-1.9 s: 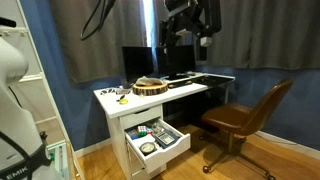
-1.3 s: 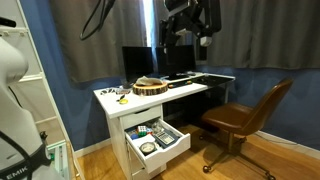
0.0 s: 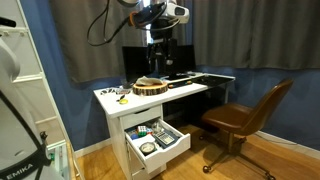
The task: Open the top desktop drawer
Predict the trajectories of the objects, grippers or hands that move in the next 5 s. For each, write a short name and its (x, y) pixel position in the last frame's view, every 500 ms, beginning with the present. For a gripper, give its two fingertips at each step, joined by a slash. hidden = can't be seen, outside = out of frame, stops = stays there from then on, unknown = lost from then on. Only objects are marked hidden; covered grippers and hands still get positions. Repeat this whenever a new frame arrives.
gripper: (168, 71)/(154, 71) (150, 64)/(141, 62) (149, 64)/(140, 62) (150, 68)/(140, 65) (141, 83)/(132, 78) (143, 92)/(133, 86) (143, 103)/(135, 95) (147, 109)/(139, 100) (147, 109)/(138, 100) (145, 114)/(137, 105) (148, 118)/(141, 109)

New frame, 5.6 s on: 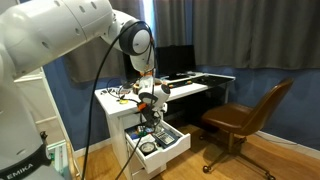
gripper: (148, 122)/(142, 113) (150, 124)/(145, 114) (148, 123)/(144, 113) (145, 123)/(142, 113) (146, 124)/(142, 113) (147, 123)/(143, 113) (148, 123)/(144, 113) (150, 123)/(145, 114) (153, 127)/(147, 118) (152, 126)/(147, 116) (154, 123)/(149, 112)

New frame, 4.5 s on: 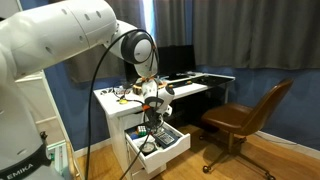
gripper: (153, 126)/(148, 117) (154, 122)/(149, 112) (150, 121)/(145, 110) (146, 123)/(142, 112) (148, 123)/(144, 113) (148, 123)/(145, 113) (150, 123)/(145, 113) (151, 123)/(146, 113) (152, 123)/(146, 114) (152, 123)/(146, 114) (156, 130)/(149, 120)

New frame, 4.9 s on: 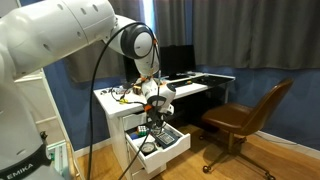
white top drawer: (143, 118) (143, 118) (143, 118) (143, 118) (143, 118) (143, 118) (143, 118) (144, 119) (147, 122) (149, 124) (151, 126)
gripper: (155, 128)/(149, 119) (155, 133)/(149, 122) (152, 124)/(147, 113) (146, 123)/(142, 113) (146, 124)/(142, 113) (149, 124)/(144, 114) (150, 124)/(144, 114) (152, 124)/(146, 116) (162, 134)/(155, 127) (165, 131)/(157, 125) (168, 132)/(160, 126)

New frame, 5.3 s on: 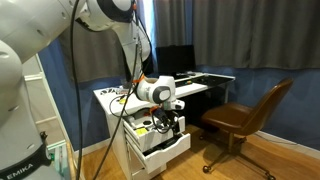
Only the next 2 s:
gripper: (175, 137)/(167, 131) (178, 138)/(169, 132) (180, 138)/(171, 132) (171, 114)/(162, 110) (150, 97)/(139, 95)

